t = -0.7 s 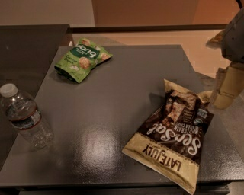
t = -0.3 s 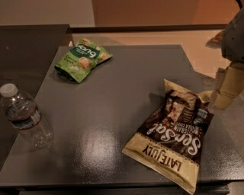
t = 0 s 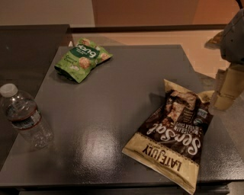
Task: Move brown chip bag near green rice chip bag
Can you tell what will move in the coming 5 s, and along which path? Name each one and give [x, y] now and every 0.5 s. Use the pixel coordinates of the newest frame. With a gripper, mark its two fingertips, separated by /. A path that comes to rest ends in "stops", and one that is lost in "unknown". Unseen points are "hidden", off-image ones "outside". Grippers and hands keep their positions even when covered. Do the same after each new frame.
brown chip bag: [174, 135] [174, 135] [174, 135] [174, 135] [174, 135] [173, 135] [172, 136] [172, 133] [165, 117] [152, 98] [141, 84]
robot gripper: [205, 46]/[214, 113] [197, 50]/[219, 114] [193, 57]/[223, 119] [191, 67]/[226, 128] [188, 77]/[224, 135] [185, 86]/[217, 135] [183, 96]/[201, 126] [185, 100]/[192, 114] [178, 89]/[182, 98] [168, 74]/[171, 82] [159, 63]/[161, 71]

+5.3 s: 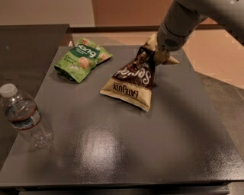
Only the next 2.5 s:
brown chip bag: [135, 75] [123, 69] [115, 68] [112, 70] [109, 72] [107, 74]
robot gripper: [152, 58]/[155, 65] [141, 53]/[144, 60] [132, 51]/[134, 59] [130, 50]/[130, 63] [128, 49]/[125, 67] [127, 49]/[122, 69]

